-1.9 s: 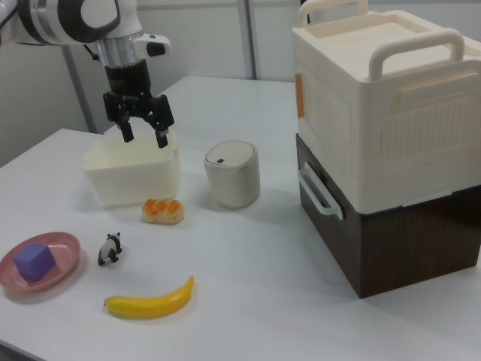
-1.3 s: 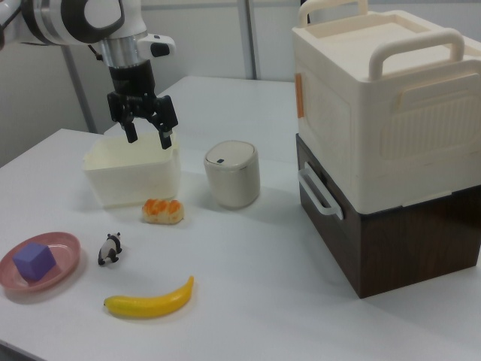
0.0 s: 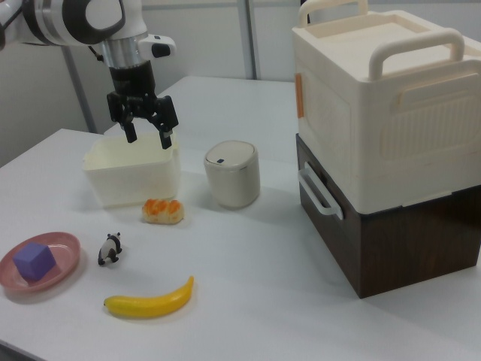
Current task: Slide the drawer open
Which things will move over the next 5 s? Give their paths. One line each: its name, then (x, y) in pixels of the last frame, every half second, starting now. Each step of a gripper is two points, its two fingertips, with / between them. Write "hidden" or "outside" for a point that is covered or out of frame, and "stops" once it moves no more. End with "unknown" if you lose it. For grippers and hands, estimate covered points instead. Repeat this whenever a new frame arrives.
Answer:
gripper: (167, 147)/(135, 142) (170, 149)/(134, 147) (186, 155)/(146, 158) (224, 155)/(187, 166) (267, 158)/(233, 177) (296, 168)/(262, 188) (309, 176)/(277, 196) (315, 190)/(294, 203) (314, 193)/(301, 203) (316, 189)/(301, 200) (318, 187)/(303, 197)

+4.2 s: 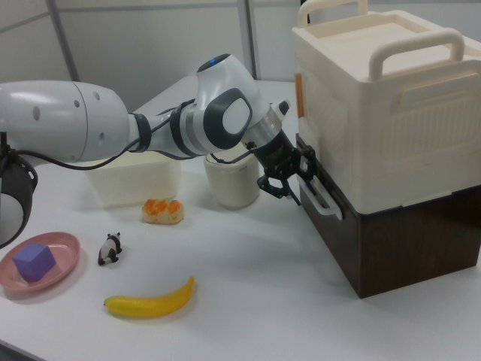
dark wooden drawer with white handle: (361, 192) (361, 192) (361, 192) (361, 192) (360, 192) (355, 193) (338, 197) (323, 199) stops
gripper: (315, 193)/(300, 203) (317, 189)/(302, 200) (317, 186)/(304, 195) (315, 189)/(304, 197) (311, 193)/(307, 196) (309, 193)/(305, 196) (287, 198)/(282, 201) (275, 200)/(270, 203) (269, 190)/(249, 202) (229, 178)/(203, 188) (191, 158)/(157, 160)

